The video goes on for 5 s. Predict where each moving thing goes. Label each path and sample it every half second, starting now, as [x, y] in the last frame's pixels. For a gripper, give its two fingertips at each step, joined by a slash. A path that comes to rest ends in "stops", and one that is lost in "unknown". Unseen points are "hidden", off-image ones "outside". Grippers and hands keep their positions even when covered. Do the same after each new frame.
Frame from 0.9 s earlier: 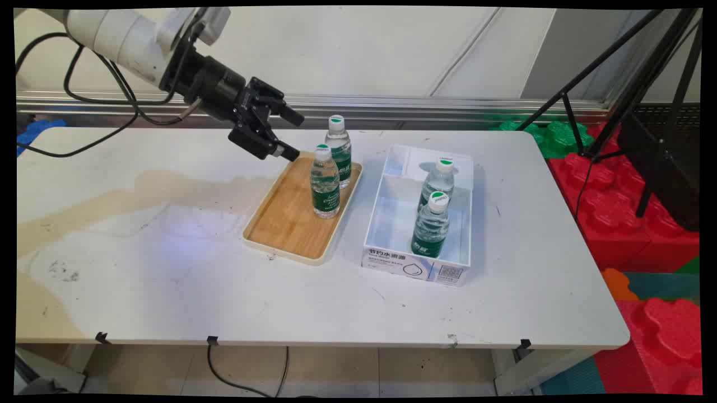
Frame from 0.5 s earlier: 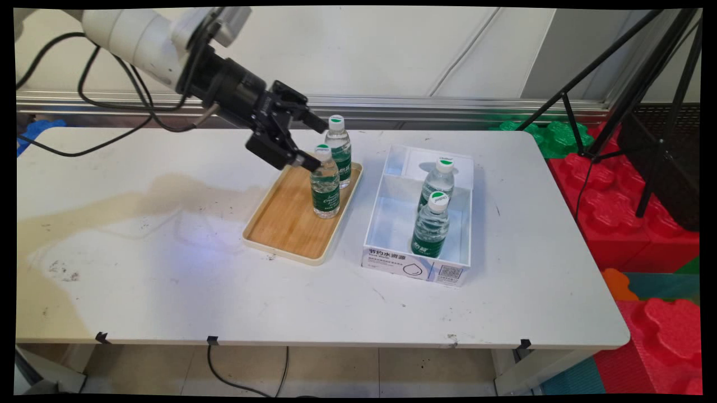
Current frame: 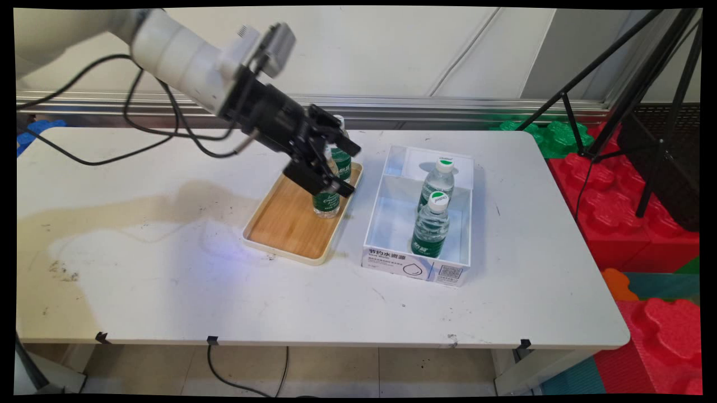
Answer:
water bottle with green label: [430, 228] [430, 228] [430, 228] [430, 228] [430, 228] [432, 226] [432, 221] [421, 203] [395, 179] [356, 158] [311, 139]
black robot gripper: [351, 191]/[357, 151] [387, 222]/[391, 180] [412, 240]/[415, 199] [427, 247]/[429, 209] [437, 250]/[438, 214] [441, 245]/[441, 214] [443, 237]/[443, 210] [431, 219]/[431, 191] [407, 196]/[408, 167] [366, 174]/[369, 145] [320, 155]/[323, 126]

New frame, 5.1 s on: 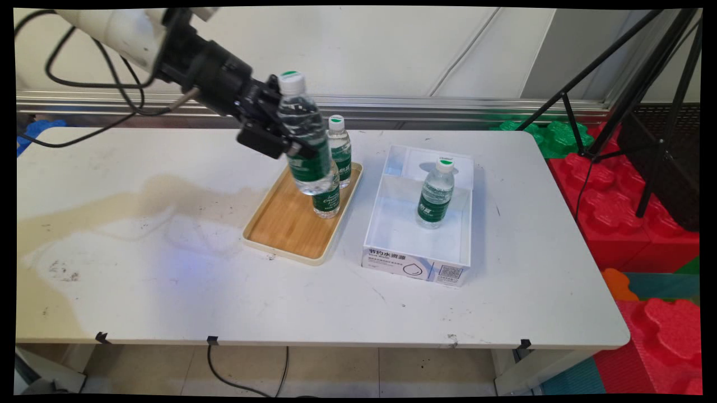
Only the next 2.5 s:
water bottle with green label: [305, 137] [274, 121] [273, 120] [286, 130] [296, 141] [300, 148]
black robot gripper: [314, 152]/[317, 123] [286, 136]/[289, 110] [285, 133]/[288, 110] [294, 141]/[297, 120] [303, 151]/[306, 131] [308, 158]/[311, 138]

